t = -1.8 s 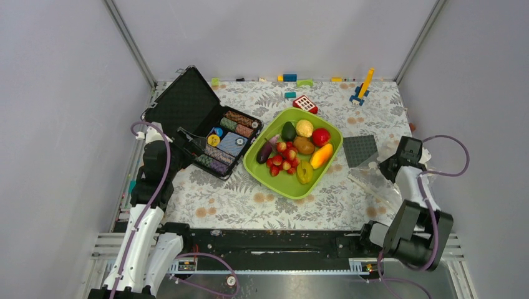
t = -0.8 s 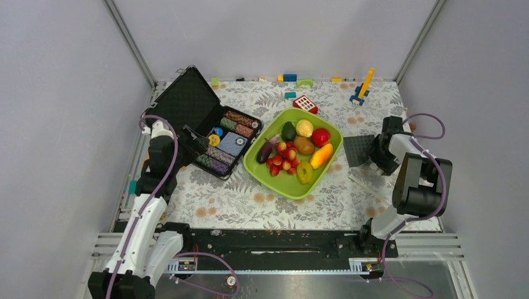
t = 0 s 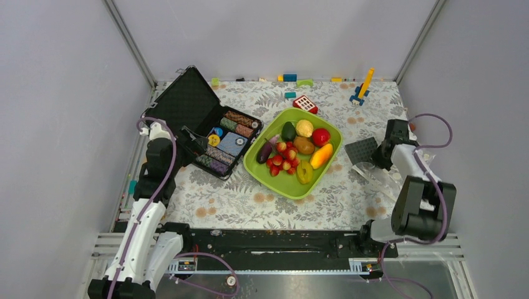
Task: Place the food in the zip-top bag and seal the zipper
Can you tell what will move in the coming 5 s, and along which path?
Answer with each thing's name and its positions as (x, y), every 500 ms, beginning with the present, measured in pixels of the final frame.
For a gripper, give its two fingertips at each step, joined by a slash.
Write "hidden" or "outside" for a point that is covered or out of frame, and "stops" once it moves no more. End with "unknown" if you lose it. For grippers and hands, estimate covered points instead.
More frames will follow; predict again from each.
clear zip-top bag: (394, 173) (355, 152) (317, 132) (278, 112) (276, 111) (276, 112) (274, 119) (267, 129) (221, 150) (186, 169) (213, 182)
left gripper: (207, 145)/(186, 128) (229, 149)/(209, 133) (251, 153)/(232, 139) (273, 158)/(256, 144) (274, 155)/(258, 145) (274, 151)/(263, 145) (267, 150)/(263, 147) (255, 153)/(253, 151) (211, 172)/(209, 169) (196, 176)/(195, 173) (236, 171)/(235, 168)
right gripper: (372, 159)/(375, 163) (338, 146)/(341, 149) (305, 133)/(307, 136) (271, 120)/(273, 123) (270, 120)/(272, 123) (269, 121)/(271, 124) (268, 124)/(275, 130) (269, 129)/(283, 140) (281, 149)/(293, 161) (281, 154)/(295, 166) (274, 158)/(288, 170)

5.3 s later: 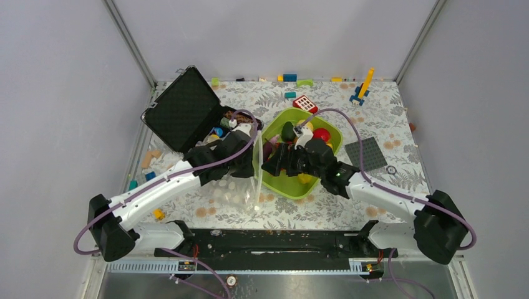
clear zip-top bag: (234, 180) (227, 176) (216, 174) (219, 177) (223, 171) (222, 168) (223, 168) (224, 168) (227, 169) stops
bunch of red lychees: (283, 159) (283, 159) hidden (283, 159) (283, 159) (283, 159) (284, 163) (290, 167) (283, 166) (266, 165) (280, 166)
left gripper: (254, 173)/(253, 169) (233, 169)/(232, 165) (205, 167)/(205, 163) (215, 169)/(214, 166) (225, 167)/(224, 163) (229, 162)/(228, 159) (229, 162)/(228, 159) (231, 161)/(230, 158) (236, 161)/(235, 157) (242, 162)/(241, 158) (242, 163)/(241, 160)
right gripper: (262, 166)/(275, 176) (252, 170)/(258, 176) (244, 181)/(247, 184) (248, 182)/(257, 188) (266, 157)/(276, 172) (278, 142)/(283, 162) (285, 149)/(288, 160) (288, 150)/(291, 155) (277, 146)/(280, 151) (263, 146)/(266, 149) (274, 146)/(277, 150)

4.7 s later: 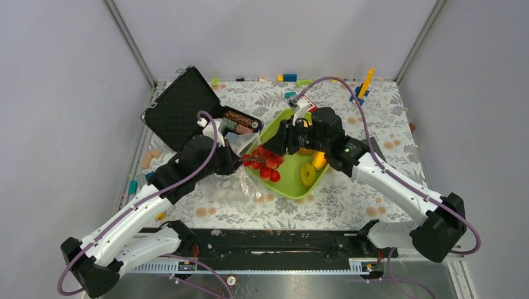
bunch of red lychees: (263, 163) (295, 168) (288, 164) (283, 161) (283, 161) (283, 161) (283, 161) (285, 160) (287, 158) (283, 153) (272, 155)
right gripper: (263, 145)/(265, 148) (284, 147)/(287, 152) (289, 146)/(292, 159) (277, 128)/(286, 147) (261, 130)/(275, 149) (262, 134)/(276, 151) (263, 137)/(277, 152) (266, 138)/(278, 151) (276, 138)/(284, 149) (275, 133)/(280, 140) (265, 135)/(268, 140)

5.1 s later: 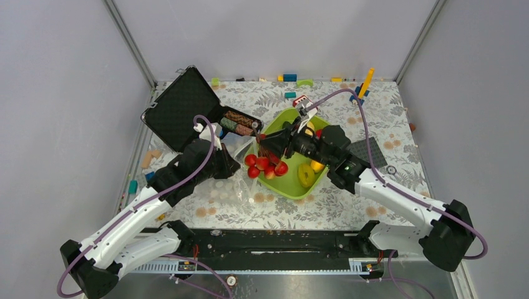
clear zip-top bag: (230, 175) (238, 180) (236, 183) (234, 184) (230, 187) (221, 192) (238, 184) (241, 177) stops
bunch of red lychees: (265, 161) (260, 161) (258, 162) (258, 173) (259, 178) (260, 180) (273, 167) (286, 158) (299, 173) (295, 170) (295, 169)
right gripper: (260, 140)/(262, 145) (247, 145)/(249, 148) (250, 146)/(251, 149) (248, 162)/(249, 165) (250, 168)/(252, 171) (253, 171)/(255, 175) (259, 150)/(262, 155) (285, 139)/(288, 144) (299, 157)/(304, 162) (291, 152)/(306, 158) (270, 132)/(287, 150)

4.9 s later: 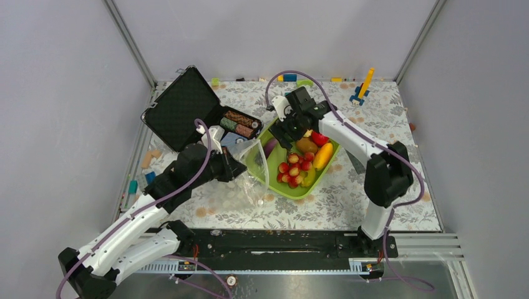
clear zip-top bag: (240, 177) (239, 176) (239, 176) (238, 177) (241, 179) (256, 190) (255, 195) (250, 194) (245, 189) stops
bunch of red lychees: (295, 169) (295, 169) (296, 169) (301, 167) (293, 150) (285, 157) (279, 171) (277, 180) (273, 181) (266, 173) (258, 178)
left gripper: (247, 169)/(246, 167) (246, 168)/(245, 165) (246, 168)/(245, 165) (245, 169)/(244, 167) (249, 171)/(248, 168) (263, 173)/(262, 170) (262, 175)/(261, 172) (262, 178)/(262, 175) (255, 175)/(255, 173) stops
right gripper: (270, 131)/(288, 149) (269, 135)/(282, 154) (278, 140)/(285, 153) (288, 143)/(292, 148) (287, 126)/(289, 130) (284, 130)/(285, 134) (276, 146)/(278, 150) (275, 156)/(276, 159) (269, 159)/(271, 162) (264, 149)/(266, 152) (258, 153)/(259, 156)

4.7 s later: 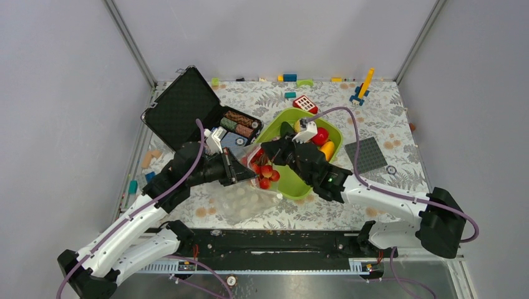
bunch of red lychees: (262, 169) (254, 186) (251, 192) (250, 192) (247, 197) stops
left gripper: (256, 176)/(255, 173) (254, 174)/(254, 171) (252, 173)/(251, 170) (251, 173)/(251, 170) (255, 173)/(254, 171) (242, 173)/(241, 171) (235, 173)/(234, 171) stops
right gripper: (261, 145)/(263, 148) (254, 160)/(256, 163) (250, 164)/(252, 168) (249, 161)/(253, 168) (250, 161)/(260, 174) (256, 166)/(267, 182) (278, 162)/(293, 170) (292, 163)/(311, 161) (291, 170)/(313, 164) stops

